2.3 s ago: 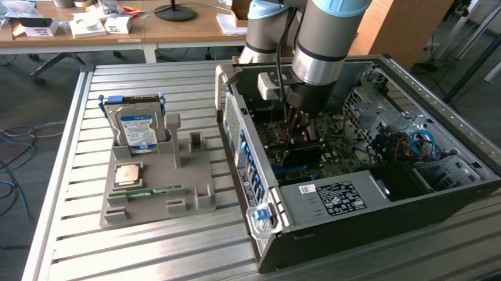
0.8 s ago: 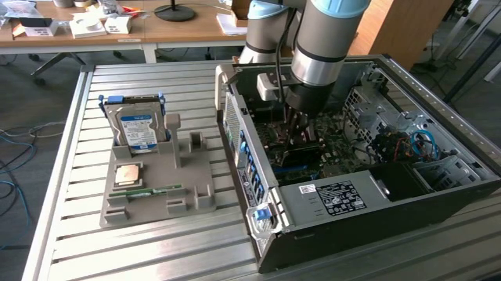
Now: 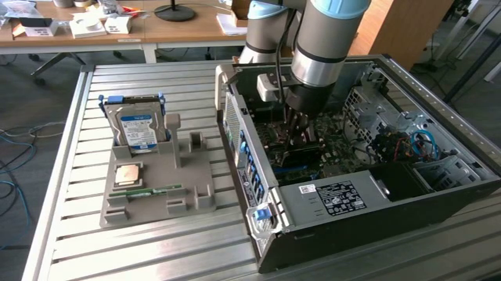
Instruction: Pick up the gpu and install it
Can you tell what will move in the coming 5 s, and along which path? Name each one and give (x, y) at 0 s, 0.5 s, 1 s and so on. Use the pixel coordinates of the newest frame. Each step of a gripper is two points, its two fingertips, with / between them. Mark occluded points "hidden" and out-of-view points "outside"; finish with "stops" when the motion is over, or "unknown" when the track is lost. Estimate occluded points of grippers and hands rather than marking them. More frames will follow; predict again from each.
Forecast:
gripper: (290, 148)/(291, 148) (290, 148)/(290, 149) (290, 149)/(290, 149) (290, 149)/(290, 149) (290, 149)/(290, 149) (289, 149)/(289, 149) (290, 148)/(290, 148) (291, 144)/(291, 144) (292, 140)/(293, 140) (294, 135)/(294, 135) (294, 134)/(294, 134)

